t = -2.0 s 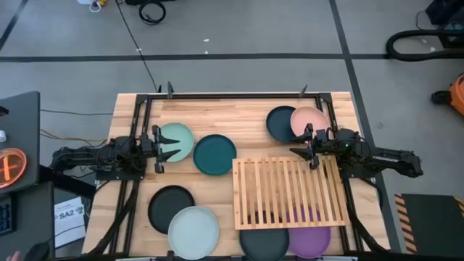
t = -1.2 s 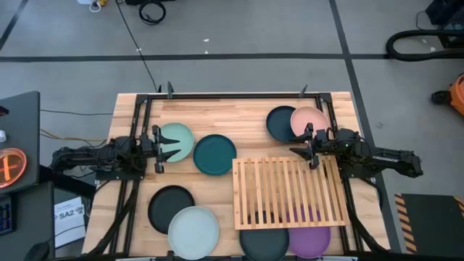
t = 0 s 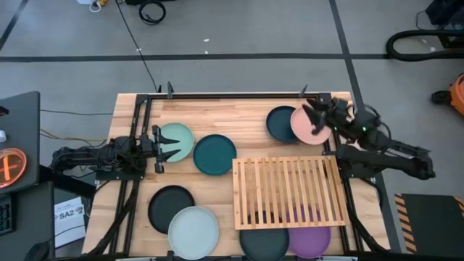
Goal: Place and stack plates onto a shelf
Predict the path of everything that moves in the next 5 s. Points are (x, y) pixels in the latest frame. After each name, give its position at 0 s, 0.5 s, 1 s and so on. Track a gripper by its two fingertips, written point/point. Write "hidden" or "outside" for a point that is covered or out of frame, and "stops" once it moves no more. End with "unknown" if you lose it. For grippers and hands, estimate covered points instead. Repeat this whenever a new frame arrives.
pink plate: (310, 125) (310, 125) (310, 125) (310, 125) (310, 125) (310, 125) (310, 125) (311, 126) (313, 127) (314, 120) (315, 117)
robot's right gripper: (302, 103)/(306, 98) (292, 86)/(299, 83) (290, 97)/(297, 95) (290, 110)/(297, 108) (290, 117)/(297, 114) (289, 119)/(297, 116) (289, 120)/(296, 118) (289, 121)/(297, 119) (291, 124)/(297, 122) (294, 123)/(295, 122) (296, 122)/(296, 122)

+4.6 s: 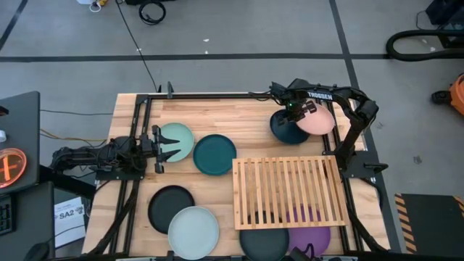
pink plate: (315, 118) (316, 117) (317, 115) (314, 104) (289, 86) (260, 132) (254, 176) (258, 181) (261, 186) stops
robot's right gripper: (294, 123)/(295, 122) (297, 122)/(297, 121) (298, 117)/(299, 117) (303, 109)/(303, 109) (286, 103)/(286, 103) (268, 154)/(268, 154) (272, 197)/(271, 197) (281, 203)/(281, 203) (284, 207)/(283, 206) (283, 205)/(282, 204) (281, 202)/(280, 201)

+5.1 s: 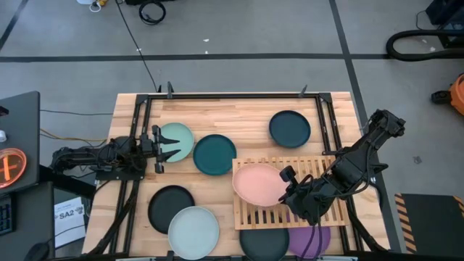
mint green plate: (174, 142) (174, 142) (174, 142) (174, 142) (174, 142) (174, 142) (174, 142) (174, 142) (173, 142) (172, 141) (176, 128)
robot's left gripper: (180, 142)/(181, 150) (180, 142)/(181, 150) (180, 142)/(181, 150) (179, 141)/(179, 148) (176, 134)/(176, 141) (190, 140)/(192, 147) (182, 154)/(185, 159) (180, 156)/(183, 162) (178, 159)/(180, 164) (179, 160)/(179, 161) (182, 157)/(182, 157)
robot's right gripper: (280, 202)/(279, 200) (280, 203)/(277, 196) (281, 203)/(277, 196) (286, 200)/(282, 193) (289, 158)/(288, 150) (285, 124)/(288, 117) (278, 127)/(280, 121) stops

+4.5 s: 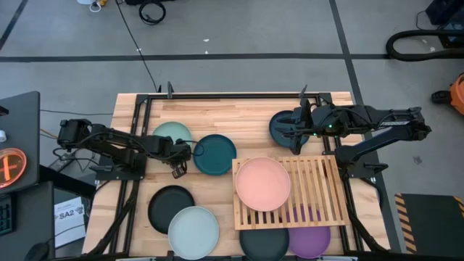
mint green plate: (172, 141) (176, 127) (181, 113) (186, 100) (194, 91) (200, 89) (204, 91) (205, 91) (205, 90) (206, 93) (207, 96)
robot's left gripper: (179, 160)/(179, 160) (182, 156)/(182, 156) (184, 144)/(184, 144) (198, 123)/(198, 123) (207, 114)/(207, 114) (210, 112)/(210, 112) (214, 116)/(214, 116) (214, 116)/(214, 116) (211, 112)/(211, 112) (214, 114)/(214, 116) (215, 115)/(216, 118)
robot's right gripper: (275, 128)/(277, 121) (275, 128)/(277, 121) (274, 123)/(277, 116) (275, 105)/(279, 100) (260, 90)/(264, 86) (239, 94)/(243, 90) (226, 95)/(231, 91) (226, 95)/(231, 91) (227, 94)/(230, 92) (229, 91)/(229, 91) (229, 91)/(229, 91)

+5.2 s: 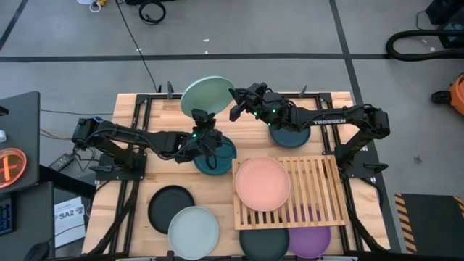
mint green plate: (208, 97) (232, 86) (256, 75) (291, 131) (304, 164) (313, 178) (320, 187) stops
robot's left gripper: (215, 113)/(216, 119) (215, 113)/(216, 119) (218, 118)/(220, 124) (221, 121)/(222, 128) stops
robot's right gripper: (231, 88)/(231, 88) (243, 72)/(243, 72) (280, 70)/(280, 70) (308, 120)/(308, 120) (318, 148)/(319, 148) (326, 163)/(326, 163) (329, 167)/(329, 167) (329, 168)/(329, 167) (329, 168)/(329, 167) (328, 169)/(329, 165) (325, 165)/(327, 159)

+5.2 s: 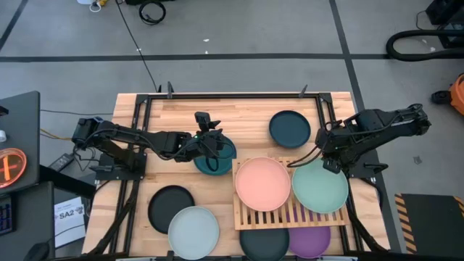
robot's right gripper: (322, 160)/(324, 153) (316, 158)/(317, 152) (305, 144)/(307, 137) (304, 117)/(309, 111) (300, 111)/(304, 106) (305, 112)/(310, 108) (301, 110)/(306, 107) (300, 114)/(304, 111) (298, 118)/(303, 115) (298, 122)/(303, 119) (300, 120)/(301, 119)

